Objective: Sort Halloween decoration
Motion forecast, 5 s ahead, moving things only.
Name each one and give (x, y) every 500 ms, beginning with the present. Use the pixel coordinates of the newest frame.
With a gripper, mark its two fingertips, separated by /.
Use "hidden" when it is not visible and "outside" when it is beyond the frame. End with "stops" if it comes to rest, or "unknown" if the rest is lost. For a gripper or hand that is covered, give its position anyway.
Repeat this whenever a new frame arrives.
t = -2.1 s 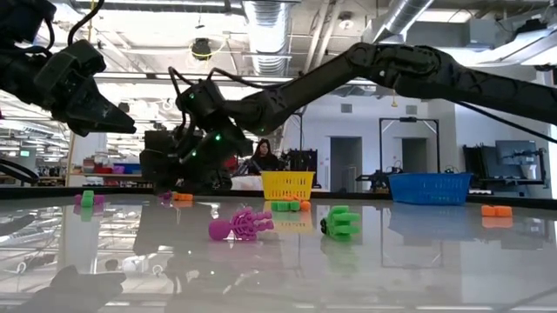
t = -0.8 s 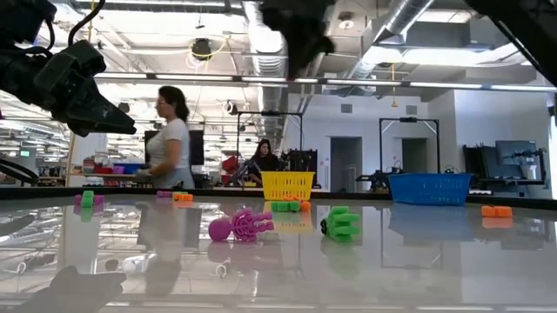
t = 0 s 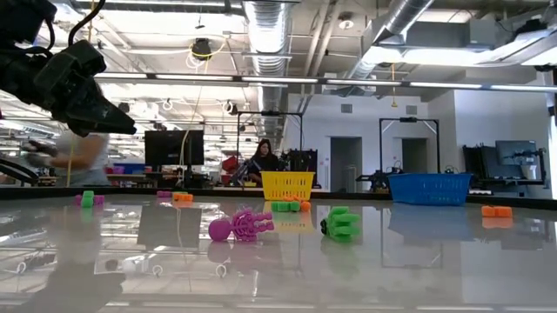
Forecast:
green monster figure: (340, 223) (340, 223) (340, 223) (340, 223) (340, 223) (340, 223) (339, 212) (335, 152) (354, 112) (375, 96) hidden
robot's right gripper: outside outside (463, 72)/(485, 86) (277, 96)/(300, 120) (307, 60)/(333, 115) (331, 135)/(373, 178) (323, 214)/(362, 219) (353, 233)/(362, 234) (348, 87)/(352, 88) (396, 116)/(398, 115) (421, 155)/(427, 151)

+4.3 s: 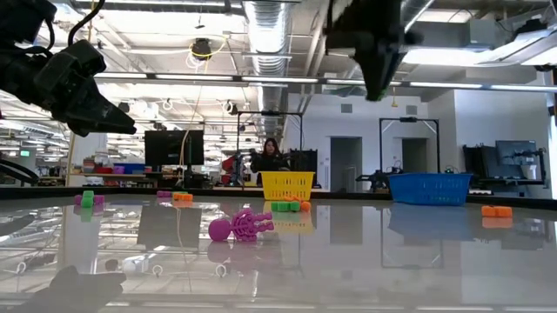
small orange toy: (297, 204) (297, 204) (297, 204) (297, 204) (297, 204) (297, 204) (297, 204) (297, 204) (294, 204) (292, 203) (282, 191)
robot's right gripper: (378, 99)/(381, 98) (414, 146)/(417, 144) (420, 157)/(432, 150) (390, 120)/(401, 117) (293, 137)/(308, 139) (279, 179)/(294, 174) (287, 197)/(298, 190) (266, 185)/(275, 179) (298, 211)/(303, 200) (300, 219)/(301, 214) (299, 203)/(300, 202)

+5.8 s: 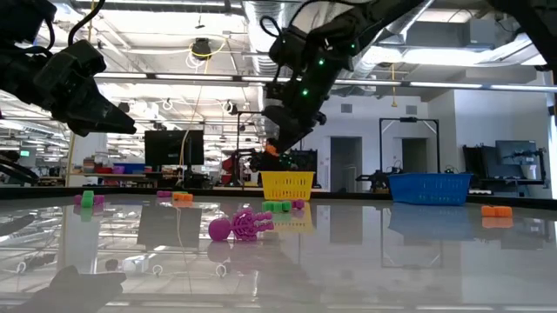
purple skeleton figure: (241, 226) (241, 226) (241, 226) (241, 226) (241, 226) (241, 226) (241, 226) (252, 207) (300, 125) hidden hidden
robot's right gripper: (277, 152)/(280, 151) (279, 149)/(282, 149) (245, 136)/(248, 136) (230, 121)/(239, 123) (267, 162)/(280, 159) (234, 154)/(243, 163) (243, 149)/(243, 161) (237, 276)/(240, 263) (334, 80)/(331, 88) outside outside

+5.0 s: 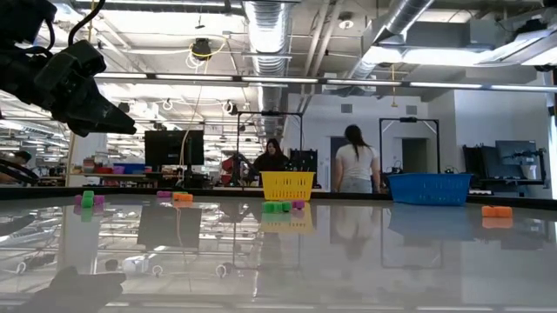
small green toy: (87, 199) (87, 199) (87, 199) (87, 199) (89, 199) (100, 200) (108, 200) (108, 200) (108, 200) (116, 190) (185, 142)
robot's right gripper: outside outside (231, 41)/(250, 51) (119, 119)/(134, 133) (56, 184)/(87, 187) (87, 211)/(110, 210) (69, 181)/(88, 182) (88, 179)/(114, 182) (98, 199)/(124, 199) (106, 201)/(117, 201) (181, 133)/(182, 134)

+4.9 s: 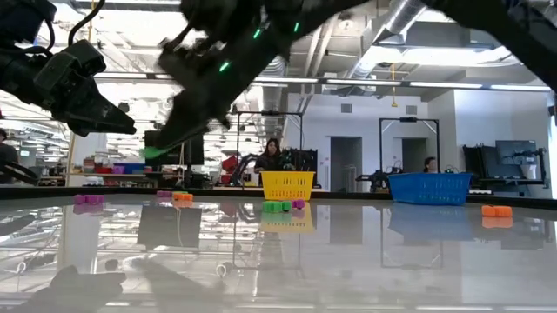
small green toy: (153, 151) (310, 107) hidden hidden hidden hidden hidden hidden hidden hidden hidden
small orange toy: (183, 197) (183, 197) (183, 197) (183, 197) (183, 197) (183, 197) (183, 197) (180, 197) (173, 195) (202, 170) (267, 146)
robot's right gripper: (155, 148)/(156, 148) (315, 109)/(315, 109) (414, 133)/(415, 133) (415, 149)/(420, 148) (407, 158)/(419, 154) (264, 115)/(278, 123) (170, 169)/(189, 172) (167, 196)/(189, 197) (183, 203)/(190, 203) (178, 170)/(182, 171) (263, 144)/(267, 143)

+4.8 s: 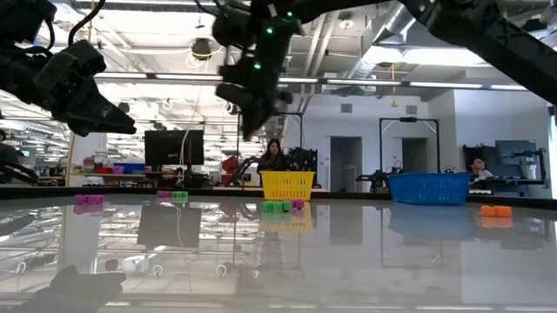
small orange toy: (252, 134) (289, 163) hidden hidden hidden hidden hidden hidden hidden hidden hidden
small purple toy: (89, 200) (89, 200) (89, 200) (89, 200) hidden (72, 199) (58, 184) (155, 82) hidden hidden hidden
robot's right gripper: (245, 139)/(248, 139) (282, 153)/(290, 152) (241, 148)/(257, 150) (121, 175)/(144, 178) (56, 188)/(81, 186) (78, 222)/(97, 218) (59, 192)/(65, 193) (141, 90)/(144, 96) outside outside outside

